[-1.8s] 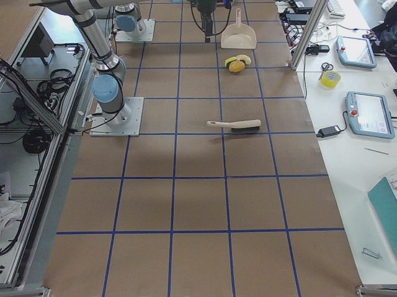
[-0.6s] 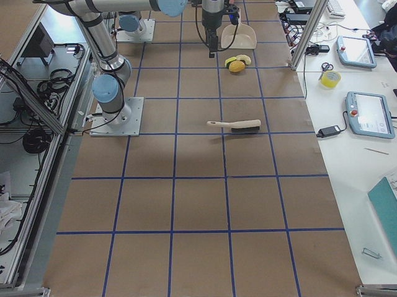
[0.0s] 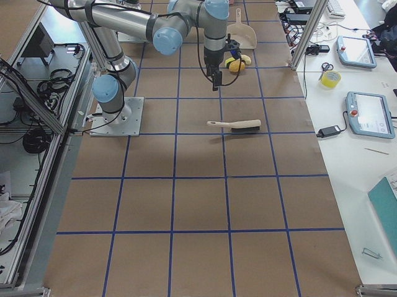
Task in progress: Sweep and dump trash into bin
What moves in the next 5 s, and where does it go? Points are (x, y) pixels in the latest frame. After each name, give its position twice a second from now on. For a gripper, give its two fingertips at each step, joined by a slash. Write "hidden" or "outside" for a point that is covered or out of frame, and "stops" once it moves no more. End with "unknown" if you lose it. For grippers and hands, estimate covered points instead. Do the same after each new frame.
beige hand brush with black bristles: (239, 126) (239, 126) (239, 126) (239, 126) (239, 126) (239, 126) (239, 126) (240, 124) (242, 120) (243, 116) (243, 105)
robot's left gripper: outside (245, 0)/(238, 7) (248, 8)/(238, 12) (247, 14)/(236, 17) (245, 16)/(233, 18) (243, 18)/(235, 19) stops
robot's right gripper: (210, 76)/(215, 90) (210, 96)/(217, 110) (214, 108)/(220, 122) (216, 116)/(222, 130) (215, 119)/(221, 133) (215, 121)/(220, 135) (215, 125)/(218, 133) (216, 125)/(219, 132) (217, 126)/(218, 131) (219, 124)/(220, 128) (224, 104)/(224, 107)

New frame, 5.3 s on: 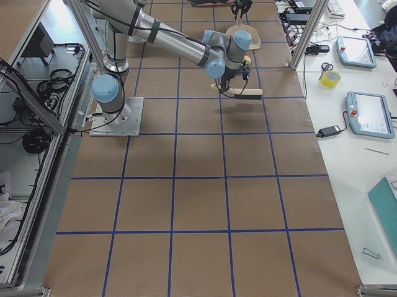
beige hand brush with black bristles: (241, 93) (236, 82) (235, 74) (237, 67) (239, 61) (241, 55) (240, 48) (238, 40) (236, 34) (235, 30) (236, 38)
orange bread roll: hidden (236, 66) (237, 64) (238, 61) (238, 58) (240, 54) (241, 49) (241, 44) (242, 41) stops
pale curved croissant: (244, 59) (244, 59) (245, 58) (245, 56) (245, 55) (246, 50) (248, 47) (251, 44) stops
yellow sponge: hidden (230, 61) (230, 61) (230, 61) (230, 60) (231, 57) (232, 53) (232, 48) stops
robot's right gripper: (221, 89)/(221, 92) (215, 74)/(214, 77) (212, 68)/(212, 71) (215, 63)/(214, 66) (218, 56)/(217, 59) (223, 50)/(222, 53) (224, 42)/(223, 45) (221, 34)/(220, 37) (216, 24)/(216, 28) (216, 23)/(215, 26) (216, 28)/(215, 31)

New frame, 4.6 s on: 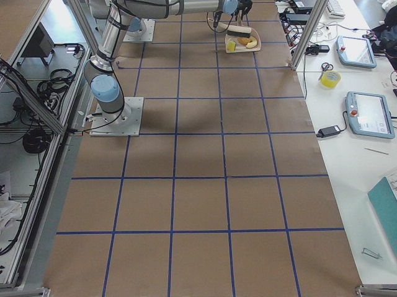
beige hand brush with black bristles: (235, 30) (236, 40) (238, 50) (237, 57) (237, 62) (241, 70) (245, 90) (249, 110) (248, 116) (247, 123) (247, 123)
beige dustpan: (243, 38) (243, 39) (243, 39) (245, 36) (247, 27) (247, 15) hidden hidden hidden hidden hidden
orange bread roll: (243, 40) (243, 40) (244, 40) (246, 36) (247, 27) (246, 15) hidden hidden hidden hidden hidden
pale curved croissant: (252, 43) (252, 43) (252, 43) (254, 39) (255, 30) (254, 18) hidden hidden hidden hidden hidden
robot's left gripper: (241, 21)/(237, 21) (241, 21)/(237, 21) (241, 21)/(237, 21) (242, 21)/(238, 21) (242, 14)/(238, 15) outside outside outside outside outside outside
robot's right gripper: (216, 24)/(215, 28) (216, 31)/(215, 33) (217, 45)/(217, 48) (216, 55)/(216, 57) (216, 57)/(216, 60) (221, 64)/(221, 67) (226, 83)/(226, 86) (227, 109)/(227, 113) (225, 120)/(225, 124) stops

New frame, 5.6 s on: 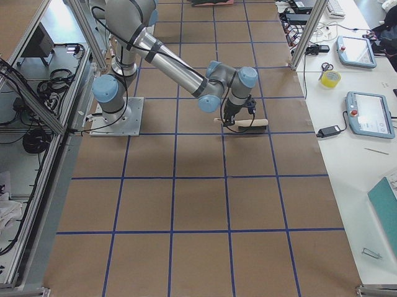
beige dustpan: hidden hidden hidden hidden hidden hidden (245, 2) (246, 12) (247, 22) (246, 28) (243, 32)
robot's left gripper: outside outside outside outside outside outside outside outside (250, 5)/(245, 5) (247, 13)/(242, 12) (245, 16)/(240, 16)
robot's right gripper: (224, 122)/(225, 127) (227, 119)/(228, 128) (227, 106)/(229, 120) (221, 89)/(221, 103) (221, 60)/(222, 72) (217, 50)/(218, 61) (216, 48)/(217, 59) (215, 45)/(216, 57) stops

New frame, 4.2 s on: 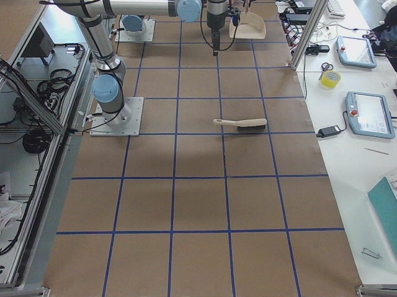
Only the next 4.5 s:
beige dustpan: (247, 25) (244, 29) (241, 33) (240, 35) stops
robot's left gripper: (249, 8)/(244, 8) (246, 15)/(242, 14) (244, 16)/(239, 16) (242, 17)/(237, 17) (246, 13)/(236, 13) (247, 2)/(238, 5) outside/(237, 5) outside/(231, 6) outside outside

